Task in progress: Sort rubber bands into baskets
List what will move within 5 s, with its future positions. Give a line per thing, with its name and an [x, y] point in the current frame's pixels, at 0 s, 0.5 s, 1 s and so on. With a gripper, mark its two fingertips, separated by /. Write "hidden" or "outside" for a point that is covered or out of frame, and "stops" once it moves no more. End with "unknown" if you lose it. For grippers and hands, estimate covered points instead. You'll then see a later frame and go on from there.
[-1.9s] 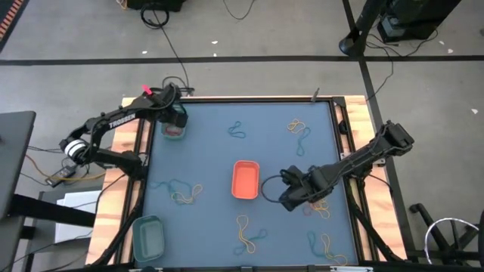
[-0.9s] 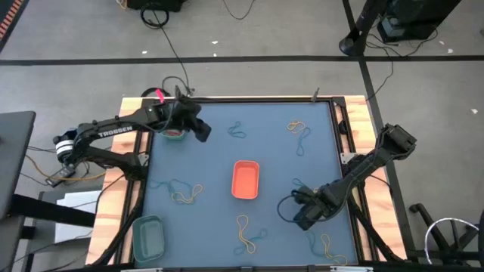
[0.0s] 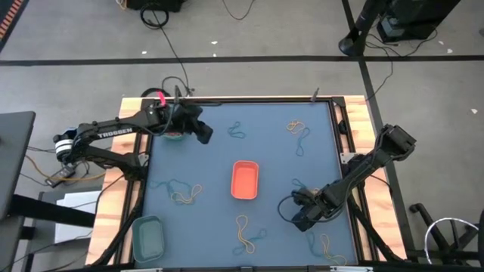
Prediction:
red rubber band: hidden hidden hidden hidden hidden hidden hidden hidden [265, 169] [260, 166] [256, 163]
robot's left gripper: [206, 124]/[209, 127] [213, 127]/[216, 130] [217, 129]/[220, 132] [215, 130]/[218, 134] [215, 130]/[218, 134] [215, 130]/[218, 134] [219, 134]/[221, 138] [239, 148]/[239, 154] [258, 147]/[257, 161] [262, 155]/[259, 169] [261, 159]/[261, 163]
robot's right gripper: [304, 213]/[305, 212] [296, 209]/[296, 209] [298, 205]/[301, 203] [302, 207]/[305, 205] [305, 212]/[307, 211] [304, 214]/[308, 212] [301, 213]/[301, 213] [275, 191]/[275, 191] [264, 167]/[264, 167] [260, 163]/[260, 163] [257, 156]/[257, 156]

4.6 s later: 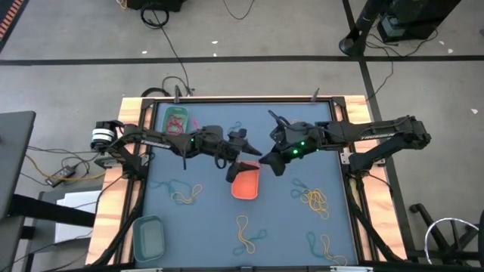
red rubber band: [259, 165] [255, 162] [237, 125] hidden [176, 122] [175, 125] [175, 127] [175, 127] [175, 127] hidden hidden
robot's left gripper: [262, 155]/[259, 168] [261, 159]/[261, 162] [240, 119]/[240, 119] [196, 104]/[196, 104] [174, 110]/[174, 110] [163, 114]/[165, 114] [169, 111]/[173, 112] [170, 116]/[177, 118] [192, 125]/[197, 129] [216, 133]/[219, 138] [221, 132]/[224, 137]
robot's right gripper: [259, 162]/[259, 162] [256, 155]/[256, 155] [255, 146]/[258, 144] [258, 158]/[263, 156] [261, 161]/[265, 160] [263, 161]/[268, 159] [268, 166]/[273, 164] [297, 166]/[303, 163] [313, 188]/[319, 184] [318, 192]/[323, 188] [322, 190]/[322, 190]

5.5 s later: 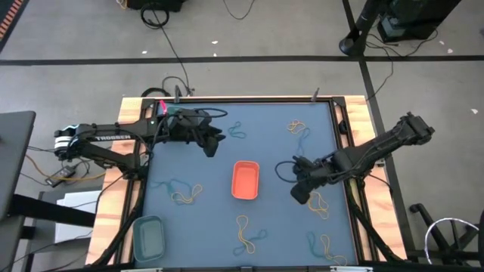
yellow rubber band: [309, 194] [267, 181] [253, 178] stops
yellow rubber band: [296, 126] [296, 126] [296, 126] hidden [296, 126] [296, 126] [292, 131] [283, 144] [274, 156] [268, 161] [265, 164]
robot's left gripper: [222, 132]/[226, 137] [222, 133]/[226, 138] [224, 139]/[227, 145] [224, 141]/[227, 146] [223, 140]/[226, 145] [222, 139]/[225, 145] [222, 138]/[225, 144] [241, 138]/[243, 145] [258, 145]/[259, 152] [261, 155]/[260, 162] [269, 153]/[269, 160]
robot's right gripper: [298, 186]/[298, 186] [269, 173]/[269, 173] [253, 174]/[253, 174] [251, 168]/[256, 163] [283, 127]/[290, 124] [289, 135]/[294, 131] [288, 131]/[288, 131] [278, 135]/[278, 135] [269, 151]/[269, 151] [265, 157]/[265, 157] [264, 158]/[264, 158]

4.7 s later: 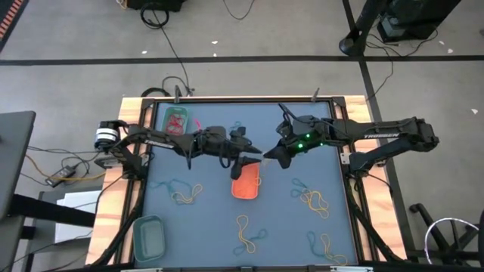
yellow rubber band: [265, 162] [264, 165] [257, 167] [248, 180] [247, 184] [244, 186] [241, 187] [241, 187] [240, 187] [242, 189] [245, 191]
robot's left gripper: [262, 153]/[261, 161] [271, 154]/[271, 160] [263, 154]/[263, 154] [252, 172]/[252, 172] [248, 175]/[249, 180] [231, 170]/[234, 176] [222, 175]/[225, 182] [223, 176]/[226, 182] [226, 180]/[229, 185] [230, 185]/[234, 190] [237, 185]/[241, 190]
robot's right gripper: [264, 157]/[264, 157] [264, 159]/[264, 159] [264, 156]/[265, 155] [264, 156]/[266, 153] [271, 176]/[274, 172] [265, 184]/[267, 182] [251, 183]/[253, 181] [260, 179]/[262, 177] [257, 182]/[258, 182] stops

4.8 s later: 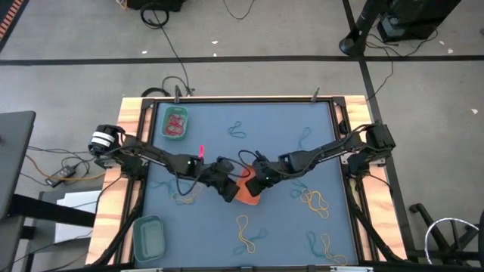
yellow rubber band: [188, 195] [188, 195] [188, 195] [188, 195] [188, 195] [188, 195] [201, 188] [214, 181] [232, 177] [241, 182] [243, 185]
robot's left gripper: [236, 183]/[240, 188] [237, 185]/[241, 189] [226, 172]/[230, 176] [207, 174]/[211, 179] [197, 182]/[200, 188] [194, 182]/[198, 187] [204, 185]/[204, 185] [229, 169]/[229, 169] [237, 169]/[237, 169] [244, 178]/[245, 180] [237, 190]/[241, 195]
robot's right gripper: [252, 186]/[253, 185] [279, 176]/[280, 175] [266, 172]/[266, 172] [263, 158]/[264, 157] [265, 165]/[266, 165] [265, 166]/[266, 166] [266, 172]/[266, 171] [267, 176]/[267, 176] [271, 178]/[271, 178] [275, 178]/[276, 177] [284, 179]/[287, 176]

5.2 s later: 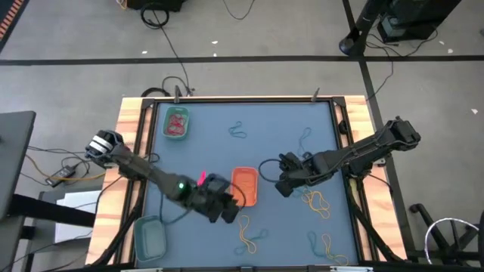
yellow rubber band: [245, 234] [245, 234] [245, 235] [246, 237] [246, 238] hidden [244, 190] stops
robot's left gripper: [234, 197]/[238, 201] [237, 217]/[240, 220] [236, 220]/[239, 222] [234, 220]/[234, 220] [242, 214]/[242, 214] [248, 183]/[248, 183] [238, 173]/[238, 173] [237, 166]/[241, 173] [240, 160]/[243, 168] [238, 158]/[241, 166] [228, 137]/[232, 145]
robot's right gripper: [285, 176]/[288, 173] [284, 172]/[287, 168] [286, 173]/[288, 169] [286, 172]/[289, 169] [286, 172]/[288, 169] [300, 184]/[303, 180] [318, 190]/[320, 186] [325, 194]/[328, 191] [321, 196]/[324, 194] [317, 200]/[320, 198] [320, 199]/[320, 199]

